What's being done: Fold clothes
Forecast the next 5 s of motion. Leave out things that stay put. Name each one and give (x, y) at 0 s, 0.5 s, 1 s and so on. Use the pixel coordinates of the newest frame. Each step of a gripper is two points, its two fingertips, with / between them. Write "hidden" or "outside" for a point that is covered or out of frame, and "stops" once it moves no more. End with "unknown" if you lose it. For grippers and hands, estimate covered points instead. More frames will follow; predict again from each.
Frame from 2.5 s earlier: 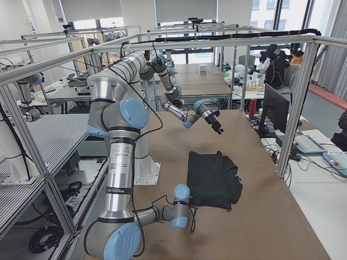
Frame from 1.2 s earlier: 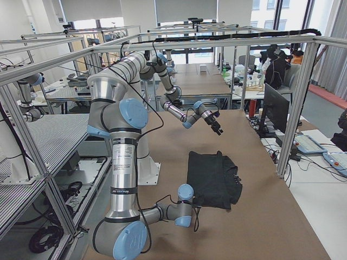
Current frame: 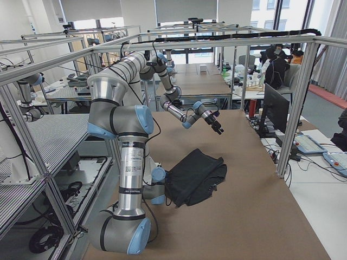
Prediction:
black T-shirt: (194, 178) (193, 178) (192, 178) (191, 178) (191, 178) (192, 178) (193, 177) (195, 176) (197, 175) (205, 175) (213, 174)
left gripper: (159, 183)/(158, 182) (175, 186)/(173, 184) (190, 188)/(187, 185) (196, 189)/(193, 186) stops
right gripper: (220, 135)/(224, 131) (213, 139)/(217, 136) (206, 143)/(210, 141) (202, 146)/(205, 145) (199, 148)/(202, 147) (197, 150)/(200, 149) (200, 148)/(202, 147) (202, 147)/(204, 146) (206, 146)/(208, 146) (222, 149)/(224, 149) (237, 153)/(239, 152)

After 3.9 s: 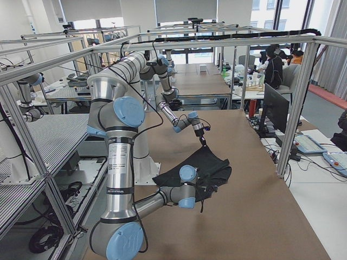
black T-shirt: (196, 175) (204, 175) (212, 174) (216, 174) stops
left gripper: (197, 190)/(194, 187) (198, 189)/(195, 186) (198, 188)/(195, 185) (199, 186)/(195, 183) (196, 183)/(193, 180) (188, 180)/(185, 177) (184, 180)/(182, 178) (182, 183)/(180, 180) stops
right gripper: (204, 146)/(206, 145) (220, 149)/(222, 148) (235, 152)/(237, 151) (248, 152)/(250, 151) (252, 147)/(255, 146) stops

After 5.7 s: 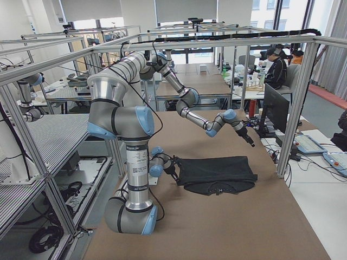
black T-shirt: (216, 174) (216, 174) (217, 174) (218, 174) (218, 176) (216, 177) (214, 179) stops
left gripper: (179, 183)/(179, 181) (181, 181)/(181, 180) (184, 181)/(184, 180) (186, 183)/(185, 182) (185, 189)/(184, 188) (183, 192)/(182, 190) (181, 195)/(179, 193) (181, 197)/(178, 194) (198, 188)/(195, 185) (215, 180)/(212, 177) (234, 178)/(231, 175)
right gripper: (253, 147)/(255, 145) (253, 147)/(255, 145) (253, 147)/(255, 145) (253, 147)/(255, 145) (252, 147)/(255, 145) (253, 146)/(255, 144) (253, 145)/(256, 144) (254, 145)/(256, 143) (253, 144)/(256, 143) (253, 143)/(255, 141) (249, 136)/(251, 134)

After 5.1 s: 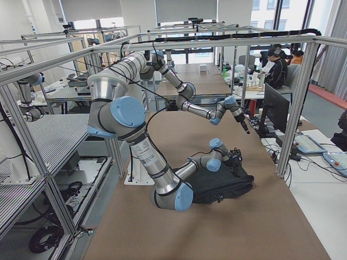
black T-shirt: (212, 180) (212, 180) (212, 180) (212, 180) (212, 180) (214, 181) (218, 184) (223, 186) (225, 187) stops
left gripper: (239, 177)/(236, 175) (241, 178)/(237, 176) (242, 178)/(239, 176) (243, 178)/(240, 176) (243, 178)/(241, 176) (248, 181)/(247, 180) (257, 188)/(255, 187) (265, 195)/(264, 194) (267, 195)/(265, 194) (263, 190)/(261, 188) (245, 183)/(242, 181)

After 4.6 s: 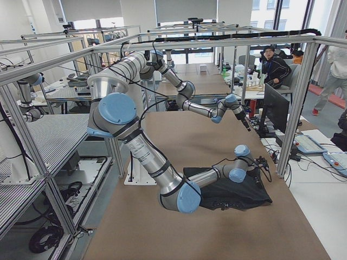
left gripper: (262, 188)/(259, 186) (238, 182)/(236, 180) (233, 189)/(230, 186) (229, 195)/(226, 193) (235, 199)/(232, 195) (223, 193)/(219, 189) (211, 190)/(208, 187) (203, 199)/(200, 196) (198, 200)/(195, 197) (192, 202)/(189, 198) (190, 201)/(188, 198)

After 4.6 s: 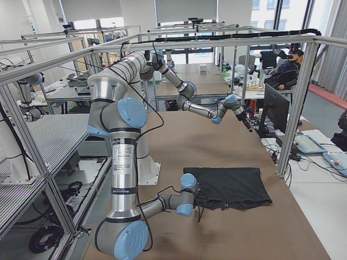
left gripper: (191, 202)/(188, 199) (190, 201)/(188, 198) (189, 199)/(188, 198) (191, 197)/(190, 196) (194, 194)/(193, 193) (197, 193)/(196, 192) (199, 192)/(198, 191) stops
right gripper: (250, 133)/(253, 131) (250, 133)/(252, 131) (250, 133)/(252, 131) (245, 133)/(248, 132) (237, 135)/(242, 133) (223, 142)/(227, 141) (205, 152)/(209, 152) (192, 160)/(195, 160) (189, 163)/(193, 162) (187, 166)/(190, 165) (187, 167)/(189, 166)

